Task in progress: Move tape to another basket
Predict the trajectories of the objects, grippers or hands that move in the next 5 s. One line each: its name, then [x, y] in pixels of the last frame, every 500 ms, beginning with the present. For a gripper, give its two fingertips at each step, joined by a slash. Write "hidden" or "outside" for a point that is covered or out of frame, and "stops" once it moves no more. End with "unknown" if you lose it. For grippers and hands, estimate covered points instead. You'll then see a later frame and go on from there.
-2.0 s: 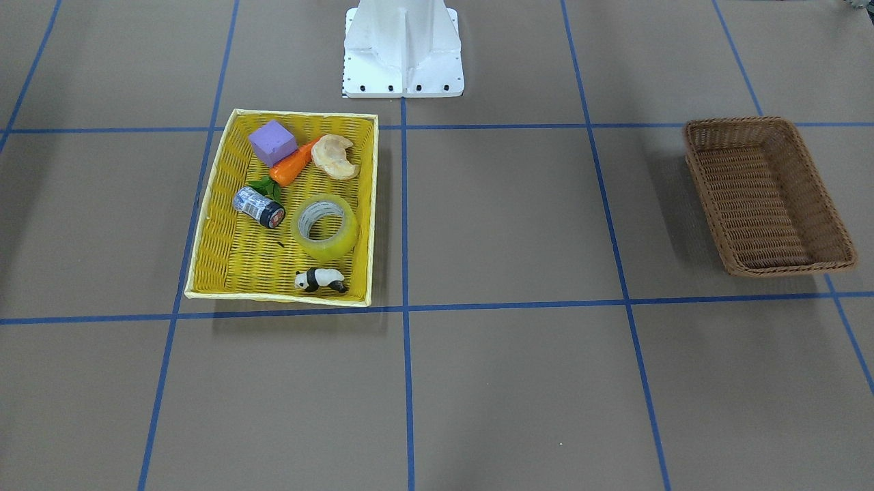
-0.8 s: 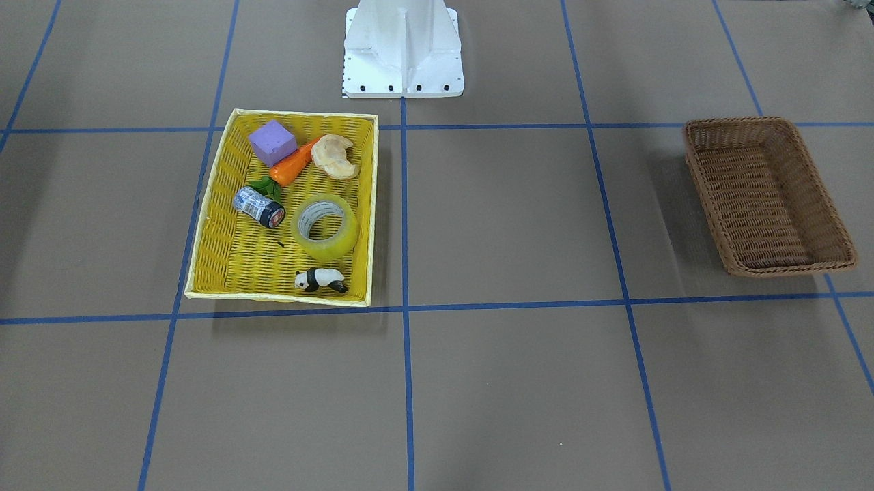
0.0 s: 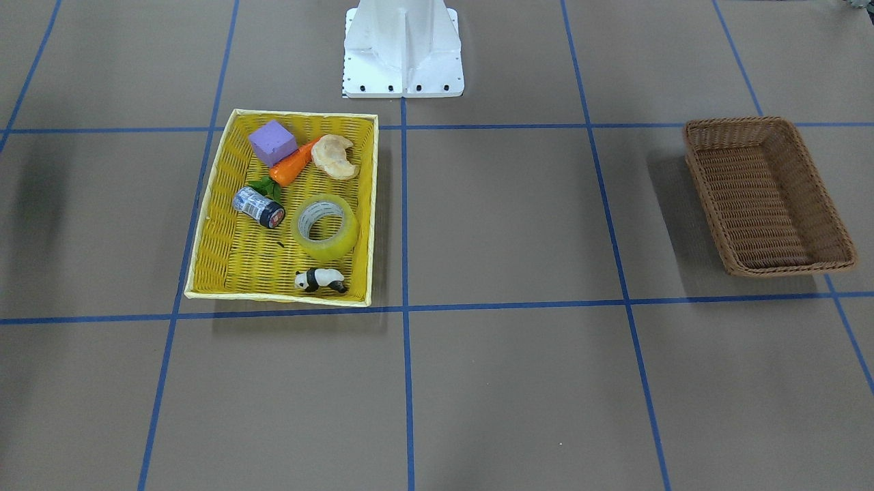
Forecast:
yellow tape roll: [326, 226] [326, 226] [326, 226] [326, 226] [326, 226] [326, 226] [326, 226] [326, 214] [323, 204] [329, 207] [351, 206]
robot's right gripper: outside [71, 258]/[8, 292] [204, 221]/[152, 252] [286, 211]/[239, 236] [313, 212]/[268, 232] [317, 215]/[273, 234] [322, 222]/[291, 236] [313, 228]/[303, 233] [306, 222]/[295, 227] [303, 229]/[291, 236] [328, 227]/[316, 234]

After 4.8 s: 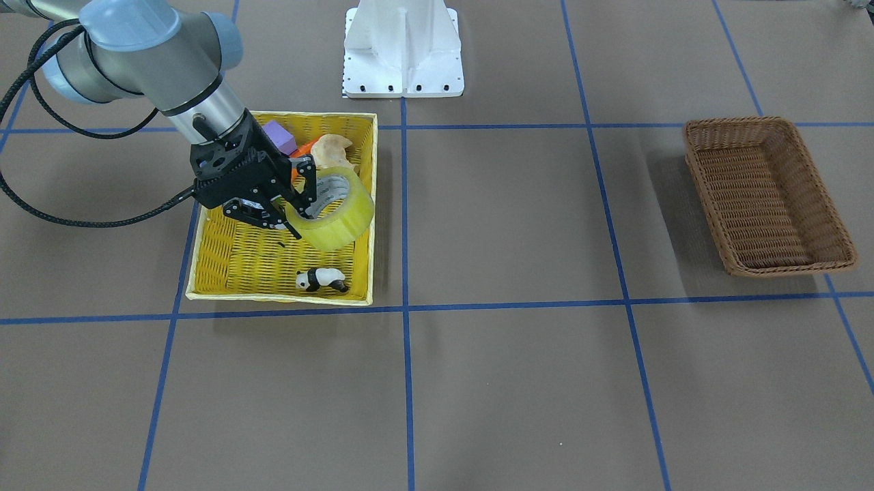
yellow tape roll: [332, 209] [373, 202] [415, 196] [455, 196] [492, 224] [516, 215] [534, 198] [537, 186] [539, 175] [542, 170] [545, 164]
robot's left gripper: outside outside [860, 238]/[796, 204] [713, 225]/[661, 185] [642, 204]/[597, 158] [614, 184]/[576, 133] [609, 182]/[570, 130] [609, 185]/[570, 134] [606, 186]/[567, 136] [594, 183]/[557, 132] [581, 177]/[554, 139]
robot's right gripper: [315, 229]/[303, 236] [346, 225]/[333, 232] [391, 213]/[378, 220] [439, 222]/[426, 229] [475, 249]/[461, 256] [501, 246]/[488, 254] [517, 223]/[505, 231] [520, 203]/[508, 211] [524, 198]/[512, 207] [527, 195]/[515, 204] [531, 189]/[519, 198]

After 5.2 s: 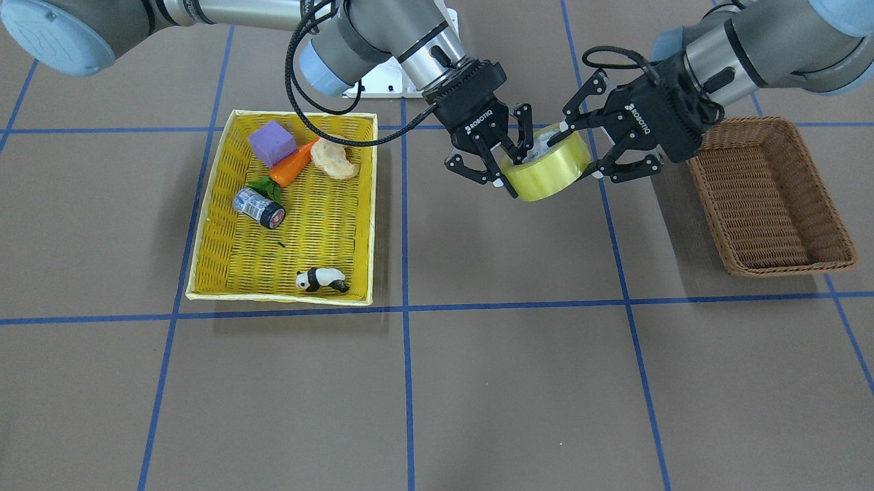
yellow tape roll: [546, 162] [547, 164] [551, 167] [563, 173] [611, 183] [665, 184] [721, 174] [776, 165] [783, 174] [778, 186] [746, 204]
robot's left gripper: [576, 173]/[554, 143] [575, 173]/[554, 143] [580, 179]/[559, 150] [595, 183]/[572, 155] [637, 190]/[612, 167] [722, 184]/[700, 168] [783, 162]/[768, 152] [807, 164]/[796, 158] [814, 176]/[804, 169] [820, 185]/[807, 175] [828, 191]/[810, 178]
robot's right gripper: [533, 187]/[520, 197] [539, 155]/[493, 194] [500, 144]/[453, 185] [412, 224]/[356, 255] [220, 325]/[148, 343] [15, 347]/outside outside outside stops

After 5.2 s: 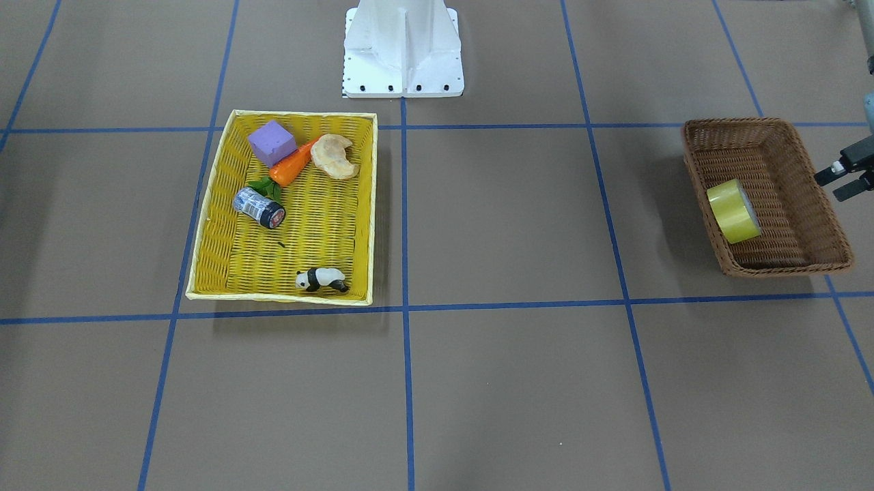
robot's left gripper: [838, 197]/[820, 182] outside outside outside outside outside outside outside outside stops

